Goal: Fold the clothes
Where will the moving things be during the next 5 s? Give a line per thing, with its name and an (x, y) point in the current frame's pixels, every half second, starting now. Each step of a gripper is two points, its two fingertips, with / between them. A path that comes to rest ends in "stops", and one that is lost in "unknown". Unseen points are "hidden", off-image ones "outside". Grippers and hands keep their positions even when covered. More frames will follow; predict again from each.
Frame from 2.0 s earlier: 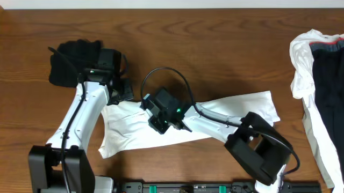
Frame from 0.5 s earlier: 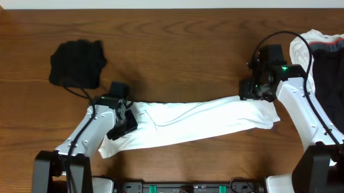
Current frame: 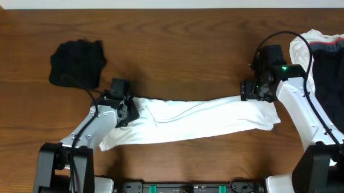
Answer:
robot's left gripper: (123, 118)/(133, 114) (124, 110)/(134, 107) (123, 104)/(133, 101) stops
robot's right gripper: (243, 94)/(263, 95) (263, 94)/(284, 98) (265, 101)/(275, 103) (268, 103)/(273, 105) (270, 102)/(270, 102) (270, 93)/(270, 93) (263, 96)/(276, 101) (263, 103)/(277, 106) (264, 103)/(274, 105) (266, 108)/(277, 111) (269, 110)/(269, 110)

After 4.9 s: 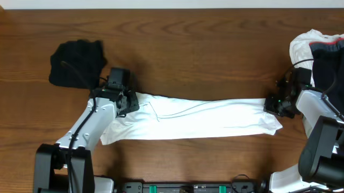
white garment: (186, 118) (193, 117) (201, 115) (204, 113) (190, 114) (184, 114) (182, 114) stops
robot's left gripper: (123, 106)/(133, 104) (126, 88)/(136, 86) (126, 102)/(136, 99) (119, 105)/(130, 102) stops
robot's right gripper: (269, 110)/(269, 110) (277, 107)/(277, 107) (293, 97)/(293, 97) (270, 90)/(270, 90) (229, 90)/(229, 90) (207, 90)/(207, 90) (198, 94)/(198, 94) (181, 99)/(185, 99) (188, 100)/(197, 98) (202, 94)/(210, 93) (200, 98)/(210, 96)

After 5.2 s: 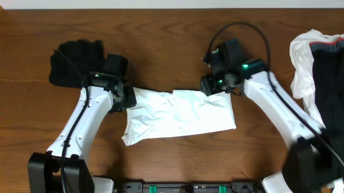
white garment: (179, 113) (179, 113) (179, 113) (179, 113) (179, 113) (179, 113) (179, 113) (179, 113) (179, 113) (179, 113) (189, 112)
robot's left gripper: (119, 105)/(130, 102) (119, 105)/(130, 102) (119, 105)/(130, 102) (149, 96)/(150, 96) (179, 99)/(180, 99) (180, 101)/(181, 101) (181, 89)/(182, 89) (177, 100)/(177, 100) (175, 100)/(176, 100) (174, 100)/(175, 100) (173, 92)/(177, 92)
robot's right gripper: (201, 87)/(213, 84) (216, 114)/(220, 114) (216, 124)/(220, 123) (214, 106)/(217, 105) (219, 113)/(220, 113) (220, 123)/(222, 122) (227, 100)/(239, 100) (227, 108)/(236, 109) (224, 111)/(231, 112) (227, 109)/(227, 109) (238, 110)/(238, 110)

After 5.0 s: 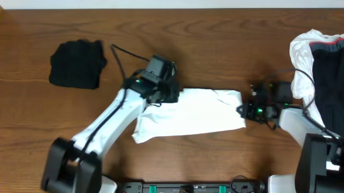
white garment: (189, 112) (210, 109) (214, 105) (208, 105) (201, 107) (195, 109) (192, 110) stops
robot's left gripper: (173, 92)/(177, 92) (166, 88)/(170, 88) (153, 89)/(157, 89) (144, 88)/(149, 88) (132, 90)/(137, 89) (134, 94)/(138, 93) (134, 93)/(138, 92) (134, 93)/(138, 92) (134, 93)/(138, 92) (152, 84)/(153, 84) (173, 88)/(173, 88)
robot's right gripper: (238, 110)/(238, 110) (260, 102)/(260, 102) (262, 87)/(262, 87) (234, 88)/(234, 88) (218, 92)/(218, 92) (202, 96)/(202, 96) (182, 104)/(182, 104) (176, 108)/(176, 108) (166, 110)/(176, 103) (194, 91)/(201, 89) (213, 82)/(213, 82)

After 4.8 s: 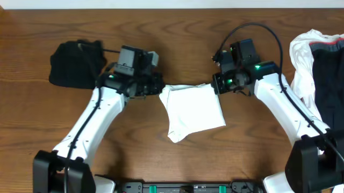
robot's left gripper: (165, 84)/(165, 84) (176, 92)/(176, 92) (171, 101)/(171, 101) (171, 95)/(171, 95) (169, 103)/(170, 103) (174, 112)/(174, 112) (171, 123)/(172, 123) (171, 107)/(172, 107) (169, 95)/(171, 95) (169, 95)/(171, 95) (159, 95)/(163, 95)
robot's right gripper: (211, 85)/(211, 85) (212, 84)/(212, 84) (208, 89)/(208, 89) (208, 88)/(208, 88) (212, 98)/(212, 98) (214, 118)/(214, 118) (217, 121)/(217, 121) (215, 97)/(215, 97) (215, 92)/(215, 92) (215, 95)/(215, 95) (218, 92)/(220, 91)

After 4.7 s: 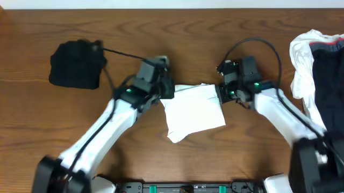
robot's left gripper: (169, 82)/(171, 82) (156, 102)/(164, 100) (157, 107)/(175, 103) (158, 109)/(177, 105) (159, 114)/(177, 110) (162, 115)/(181, 111) (164, 114)/(185, 111) (166, 113)/(187, 111) (167, 112)/(185, 109) (175, 112)/(184, 111) (179, 112)/(182, 112)
robot's right gripper: (217, 89)/(218, 89) (217, 94)/(220, 93) (211, 104)/(216, 102) (203, 103)/(206, 101) (204, 101)/(205, 101) (201, 108)/(201, 108) (198, 108)/(198, 108) (198, 109)/(198, 109) (198, 109)/(198, 109) (198, 109)/(198, 109) (204, 99)/(205, 99)

